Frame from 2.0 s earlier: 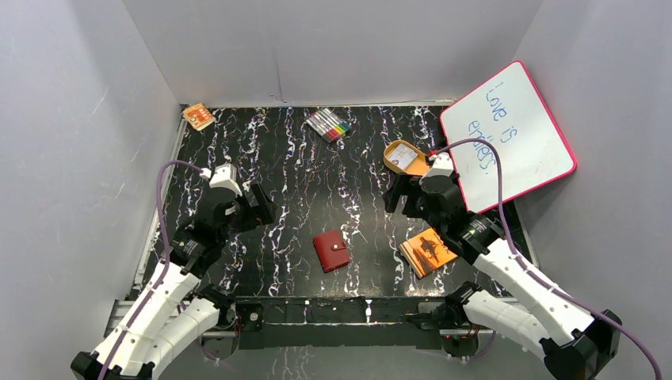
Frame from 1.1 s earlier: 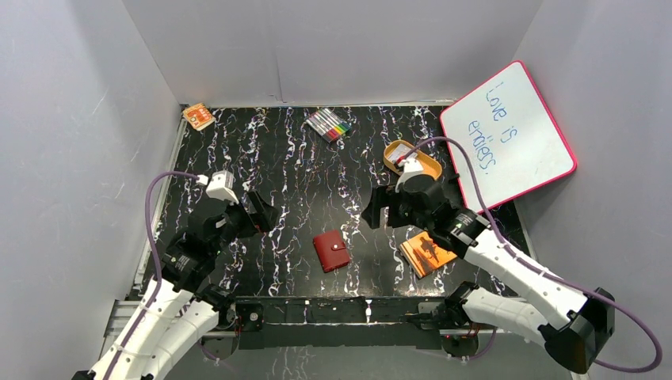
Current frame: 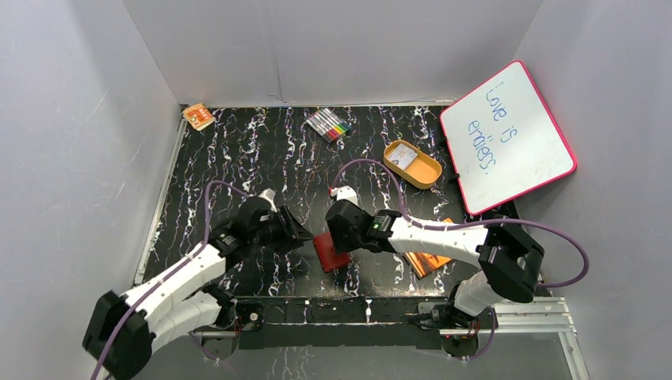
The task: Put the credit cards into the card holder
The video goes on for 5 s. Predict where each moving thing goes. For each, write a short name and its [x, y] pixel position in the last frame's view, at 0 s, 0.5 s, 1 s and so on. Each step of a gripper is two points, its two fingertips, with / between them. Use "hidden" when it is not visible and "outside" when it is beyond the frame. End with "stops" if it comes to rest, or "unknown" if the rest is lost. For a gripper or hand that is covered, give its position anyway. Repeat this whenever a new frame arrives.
robot's left gripper: [304, 243]/[313, 236] [325, 241]/[327, 240] stops

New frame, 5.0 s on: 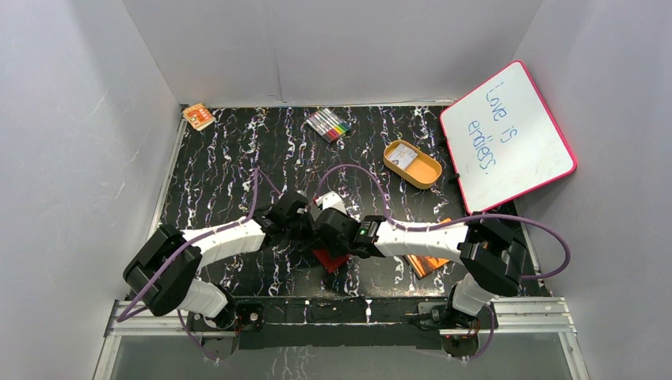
red card holder: [331, 251] [331, 251] [330, 251] [330, 251] [331, 250] [332, 250] [332, 250] [333, 248] [337, 242] [343, 242] [349, 243]
robot's right gripper: [331, 249]/[343, 242] [324, 251]/[337, 243] [325, 251]/[336, 244] [327, 248]/[338, 242] [329, 248]/[336, 244] [330, 247]/[339, 242] [331, 247]/[336, 244] [332, 246]/[338, 243] [341, 234]/[341, 234] [345, 233]/[345, 233] [351, 225]/[351, 225]

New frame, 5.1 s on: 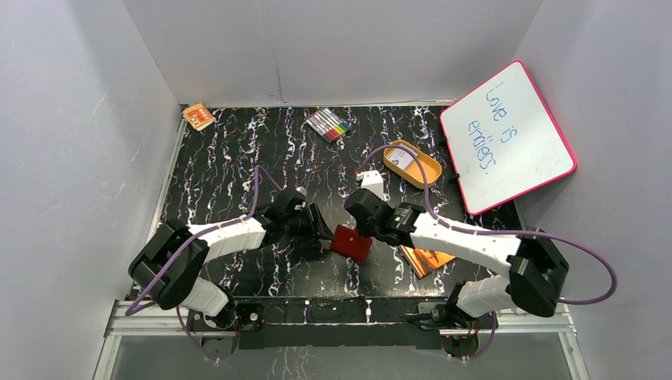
red card holder: [351, 244] [347, 249] [346, 253] [354, 250] [361, 247] stops
robot's left gripper: [322, 244]/[335, 238] [314, 234]/[332, 224] [303, 246]/[321, 236] [303, 251]/[321, 241] [305, 252]/[323, 243] [302, 253]/[320, 244] stops
robot's right gripper: [364, 224]/[364, 224] [356, 231]/[356, 231] [360, 234]/[360, 234] [388, 233]/[388, 233] [400, 226]/[407, 228] [376, 221]/[397, 220] [367, 240]/[387, 237] [379, 257]/[389, 257] [364, 245]/[383, 244] [367, 213]/[388, 211] [368, 230]/[384, 230]

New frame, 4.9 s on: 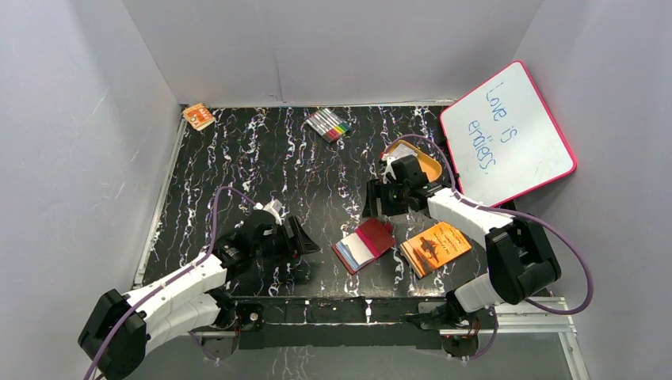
red card holder: [363, 246] [364, 252] [349, 258] [337, 262] stops
robot's left gripper: [301, 256]/[319, 248] [301, 258]/[319, 249] [303, 262]/[320, 254] [309, 258]/[322, 251] [310, 263]/[324, 257] [315, 261]/[330, 256] [325, 260]/[339, 256] [339, 256]/[351, 252] [339, 255]/[352, 252] [341, 253]/[354, 250] [335, 247]/[352, 243]
robot's right gripper: [363, 215]/[382, 213] [371, 237]/[384, 237] [365, 250]/[369, 250] [356, 253]/[356, 253] [358, 256]/[358, 256] [358, 256]/[358, 256] [356, 255]/[356, 255] [351, 252]/[357, 254] [366, 250]/[378, 252] [351, 261]/[353, 261] [355, 267]/[355, 267]

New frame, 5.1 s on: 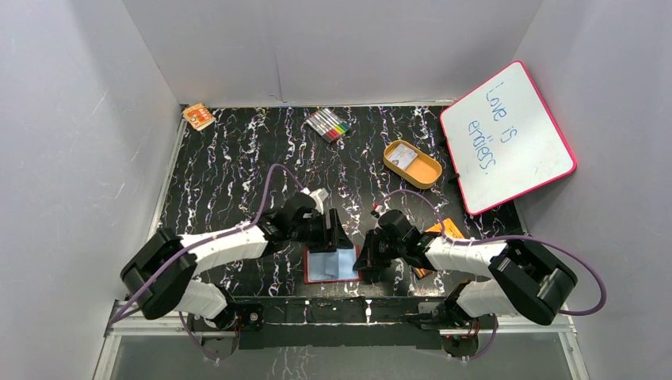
robot's left gripper: [337, 250]/[353, 246] [314, 252]/[335, 247] [311, 262]/[332, 256] [310, 261]/[331, 255] [310, 264]/[331, 258] [316, 263]/[336, 258] [328, 259]/[344, 255] [318, 256]/[337, 252] [315, 240]/[337, 238] [323, 240]/[343, 237] [334, 244]/[351, 240]
robot's right gripper: [354, 267]/[354, 267] [355, 267]/[355, 267] [354, 266]/[354, 266] [354, 266]/[354, 266] [354, 266]/[354, 266] [354, 266]/[354, 266] [354, 266]/[354, 266] [355, 265]/[355, 265] [358, 262]/[364, 262] stops

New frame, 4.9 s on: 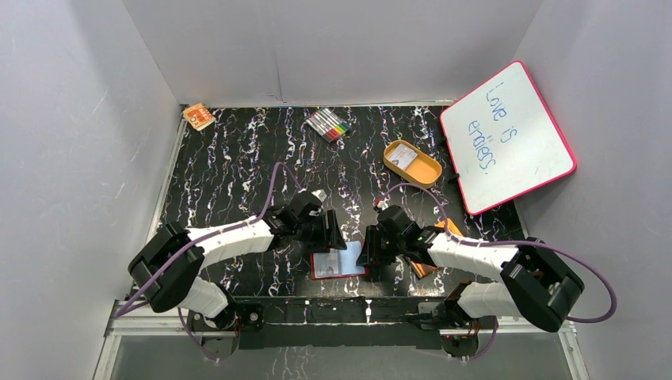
red card holder: [338, 260] [336, 259] [335, 259] [334, 260] [332, 261] [328, 262] stops
robot's left gripper: [331, 250]/[346, 247] [329, 254]/[340, 252] [324, 254]/[342, 250] [328, 245]/[349, 242] [327, 248]/[346, 245] [333, 247]/[339, 246] [334, 248]/[336, 248] [322, 245]/[344, 243] [285, 235]/[312, 229] [277, 248]/[303, 240] [276, 249]/[302, 242]
robot's right gripper: [357, 262]/[363, 263] [353, 262]/[355, 263] [351, 262]/[351, 262] [346, 261]/[346, 261] [342, 261]/[345, 261] [340, 260]/[344, 260] [340, 259]/[344, 259] [349, 243]/[361, 244] [398, 168]/[412, 179] [405, 158]/[419, 171] [402, 158]/[414, 171]

